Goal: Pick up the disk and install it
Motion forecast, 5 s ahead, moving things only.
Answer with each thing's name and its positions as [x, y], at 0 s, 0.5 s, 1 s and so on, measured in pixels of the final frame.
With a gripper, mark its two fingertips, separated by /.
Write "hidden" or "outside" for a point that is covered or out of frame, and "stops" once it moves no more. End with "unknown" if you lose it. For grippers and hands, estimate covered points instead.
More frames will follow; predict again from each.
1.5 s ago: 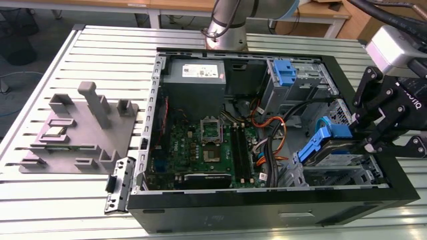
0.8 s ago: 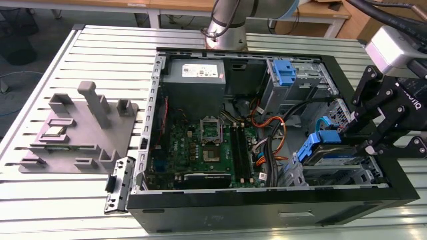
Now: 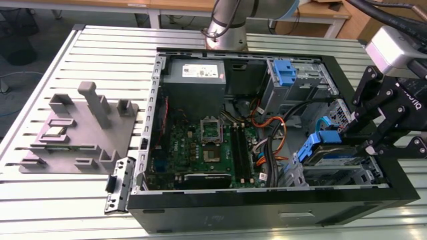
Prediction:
hard disk in blue caddy: [326, 153] [324, 155] [323, 158] [321, 161] [320, 164] [318, 167] stops
black robot gripper: [341, 137]/[348, 147] [341, 134]/[351, 153] [340, 131]/[354, 159] [339, 131]/[352, 159] [337, 131]/[351, 159] [335, 130]/[350, 159] [334, 130]/[349, 159] stops

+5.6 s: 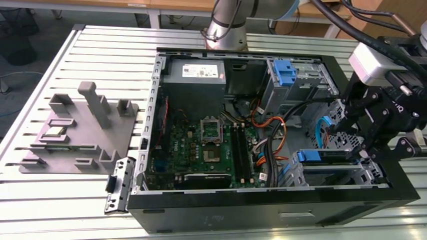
black robot gripper: [331, 131]/[346, 159] [330, 131]/[345, 158] [328, 131]/[344, 158] [328, 131]/[343, 157] [327, 130]/[343, 157] [327, 130]/[342, 156] [327, 129]/[342, 156] [326, 128]/[341, 154] [326, 127]/[340, 152] stops

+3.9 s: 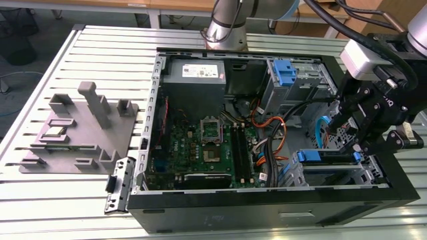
black robot gripper: [326, 127]/[340, 153] [326, 126]/[340, 151] [326, 125]/[341, 150] [327, 123]/[341, 149] [327, 122]/[341, 147] [325, 121]/[339, 146] [324, 120]/[336, 145] [322, 119]/[334, 144] [321, 118]/[332, 143] [318, 119]/[329, 143] [317, 120]/[328, 144]

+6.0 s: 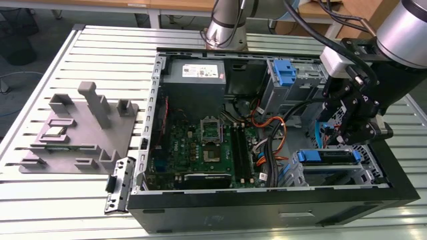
black robot gripper: [317, 120]/[328, 144] [317, 120]/[328, 144] [317, 121]/[327, 143] [318, 123]/[326, 141] [318, 125]/[324, 138] [319, 128]/[322, 135] stops

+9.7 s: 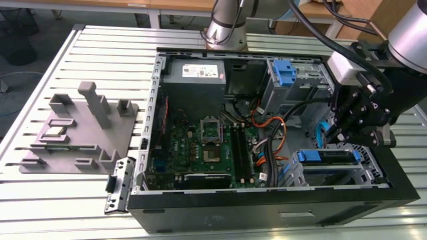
black robot gripper: [325, 136]/[327, 141] [327, 139]/[329, 145] [328, 142]/[330, 147] [328, 143]/[330, 148] [328, 144]/[330, 149] [329, 144]/[331, 150] stops

